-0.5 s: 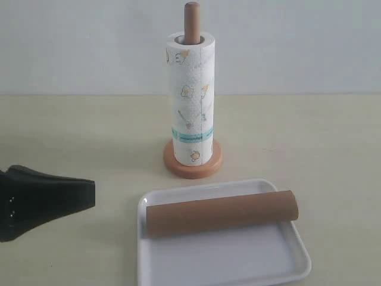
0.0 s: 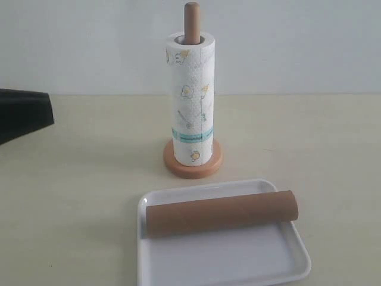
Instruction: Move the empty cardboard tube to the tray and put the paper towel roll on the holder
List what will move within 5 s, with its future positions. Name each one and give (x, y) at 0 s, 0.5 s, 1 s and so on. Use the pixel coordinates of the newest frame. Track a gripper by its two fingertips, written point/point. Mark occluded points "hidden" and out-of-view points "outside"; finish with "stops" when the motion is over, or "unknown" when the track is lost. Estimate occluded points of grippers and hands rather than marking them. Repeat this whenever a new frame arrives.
robot's left gripper: (55, 105)/(57, 111) outside outside outside outside outside outside outside stops

